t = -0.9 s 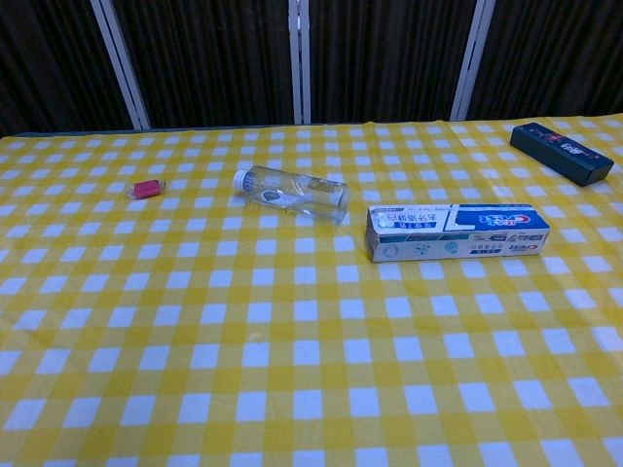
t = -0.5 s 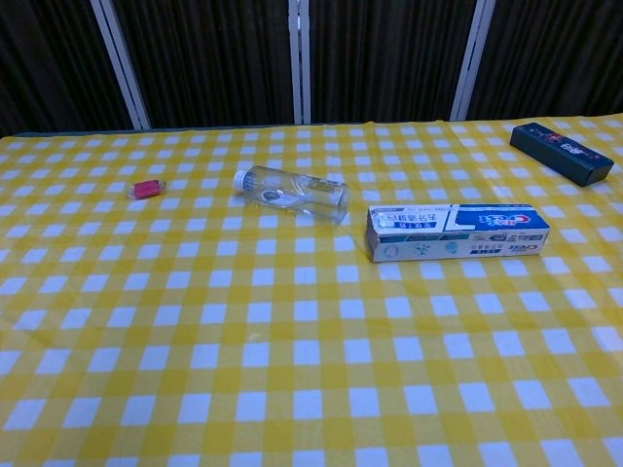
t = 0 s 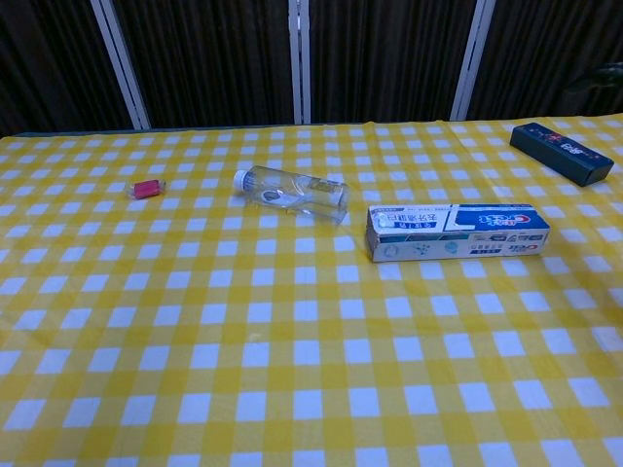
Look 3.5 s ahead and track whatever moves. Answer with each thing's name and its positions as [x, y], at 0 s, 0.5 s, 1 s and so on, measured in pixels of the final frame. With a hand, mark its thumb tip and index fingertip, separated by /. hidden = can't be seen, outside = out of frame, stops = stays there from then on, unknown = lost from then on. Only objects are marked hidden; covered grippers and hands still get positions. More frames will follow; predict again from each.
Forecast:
blue and white toothpaste box: [457, 232] [457, 232] [458, 227] [458, 199] [462, 133] [468, 67] [480, 16] [520, 29]
toothpaste tube: hidden hidden hidden hidden hidden [395, 181] [420, 189] [426, 202]
right robot hand: [621, 146]/[566, 89] [485, 233]/[432, 159] [469, 231]/[438, 184] [466, 205]/[440, 167] [486, 136]/[443, 99] [504, 46]/[444, 30] outside [567, 34]/[526, 0]

